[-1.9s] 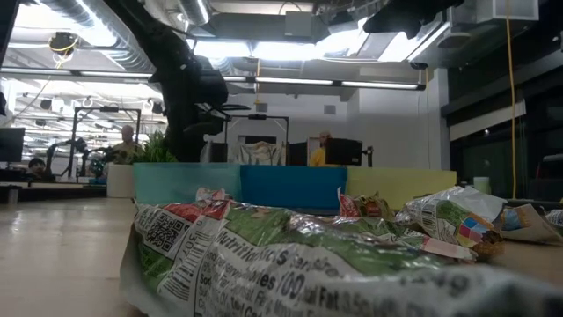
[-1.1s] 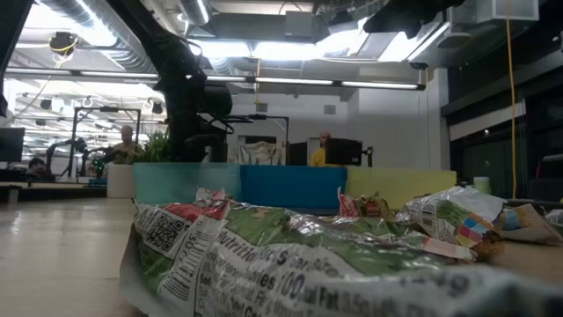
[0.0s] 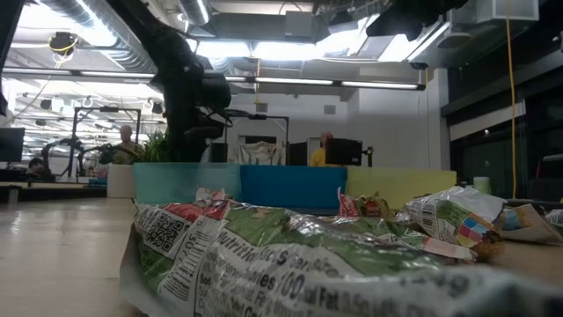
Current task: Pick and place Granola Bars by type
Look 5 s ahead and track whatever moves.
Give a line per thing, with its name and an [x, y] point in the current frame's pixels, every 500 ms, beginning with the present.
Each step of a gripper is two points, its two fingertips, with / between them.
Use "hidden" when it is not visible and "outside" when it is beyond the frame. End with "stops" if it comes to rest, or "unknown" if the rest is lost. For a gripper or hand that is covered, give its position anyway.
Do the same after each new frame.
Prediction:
robot's left gripper: [188, 184]/[193, 183] [201, 130]/[207, 127] [206, 87]/[210, 80] [223, 7]/outside outside [237, 16]/[230, 11] [237, 77]/[229, 73] [221, 136]/[197, 129] [223, 178]/[187, 174] [216, 210]/[180, 209] [200, 215]/[184, 215]
robot's right gripper: [368, 33]/[368, 34] [368, 33]/[367, 34] [368, 32]/[367, 33] [367, 30]/[366, 32] [367, 31]/[367, 33] [368, 33]/[368, 34] [369, 35]/[369, 37] [374, 38]/[373, 40] [379, 46]/[378, 48] stops

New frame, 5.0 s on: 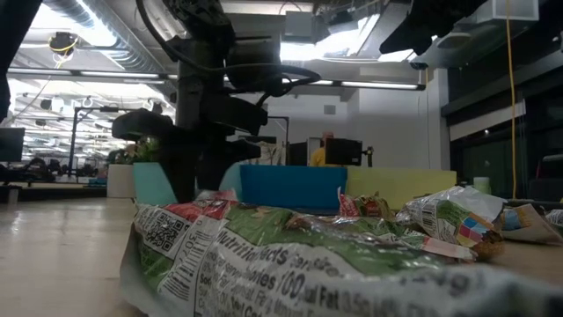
granola bar with pale blue and red wrapper: [216, 205] [236, 143] [257, 81] [268, 27] [269, 27] [282, 28] [292, 45] [301, 95] [305, 123] [298, 152] hidden
robot's left gripper: [200, 215]/[184, 215] [188, 203]/[185, 203] [245, 98]/[244, 98] [266, 42]/[266, 41] [265, 44]/[266, 44] [272, 47]/[272, 46] [283, 56]/[283, 56] [293, 108]/[293, 108] [296, 135]/[296, 134] [285, 165]/[285, 165] [275, 185]/[275, 185]
robot's right gripper: [382, 50]/[381, 51] [381, 50]/[381, 51] [381, 49]/[380, 50] [375, 39]/[374, 41] [372, 34]/[371, 36] [371, 38]/[371, 39] [372, 40]/[372, 41] [375, 45]/[375, 47] [378, 49]/[377, 51] stops

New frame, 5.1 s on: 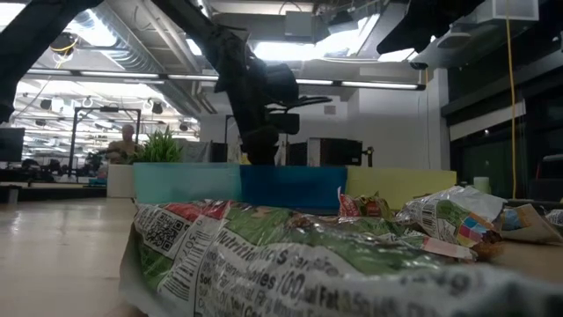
robot's left gripper: [275, 189]/[275, 189] [275, 191]/[275, 191] [275, 192]/[275, 192] [276, 191]/[276, 191] [286, 162]/[286, 162] [271, 129]/[269, 128] [270, 56]/[266, 53] outside outside [252, 21]/[246, 4] [260, 137]/[238, 117]

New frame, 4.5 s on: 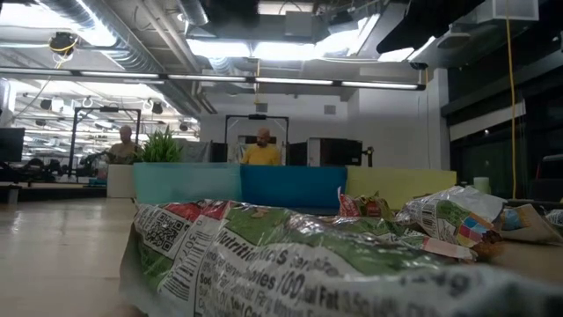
granola bar with green wrapper: [339, 242] [339, 242] [339, 242] [339, 242] [331, 241] [281, 178] hidden [334, 4] [313, 13] [292, 27] [287, 49]
green granola bar with nutrition label: [321, 269] [321, 269] [321, 269] [321, 269] [314, 269] [295, 267] [286, 267] stops
robot's left gripper: [252, 21]/[246, 4] [260, 137]/[238, 117] [269, 175]/[234, 158] [274, 222]/[228, 215] [267, 249]/[240, 250] [198, 241]/[195, 240] [268, 29]/[266, 25] outside [298, 17]/[298, 15] [282, 37]/[282, 36] [276, 69]/[276, 68]

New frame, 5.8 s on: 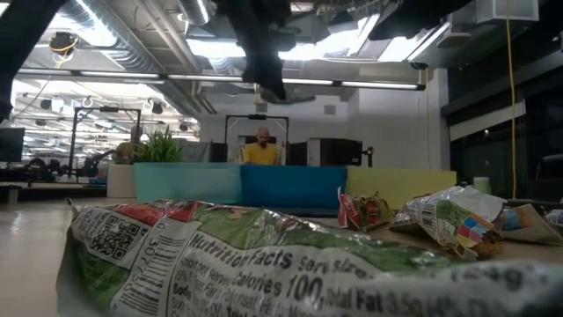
granola bar with green wrapper: [287, 94] [289, 119] [292, 143] [295, 167] hidden hidden hidden hidden hidden hidden hidden
robot's left gripper: [282, 99]/[283, 99] [284, 140]/[284, 140] [289, 167]/[289, 167] [293, 172]/[293, 172] [293, 176]/[294, 176] [293, 177]/[294, 176] [288, 188]/[291, 187] [285, 188]/[287, 188] [288, 154]/[288, 154] [304, 53]/[305, 52] outside
robot's right gripper: [371, 37]/[370, 38] [372, 39]/[371, 40] [374, 42]/[373, 43] [374, 42]/[373, 43] [380, 52]/[379, 53] [381, 54]/[380, 55] stops

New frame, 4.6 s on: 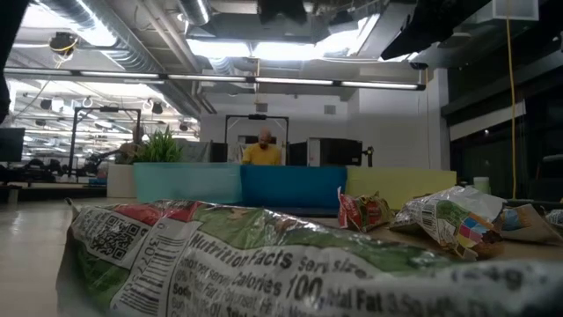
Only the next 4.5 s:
green granola bar with nutrition label: [286, 267] [286, 267] [286, 267] [286, 267] [286, 267] [286, 267] [284, 267] [303, 238] [298, 107] [290, 15]
robot's left gripper: [304, 26]/[304, 24] outside outside outside [226, 38]/outside [182, 185]/[50, 161] [160, 249]/[57, 257] [109, 249]/[94, 249] [183, 78]/[179, 74] outside

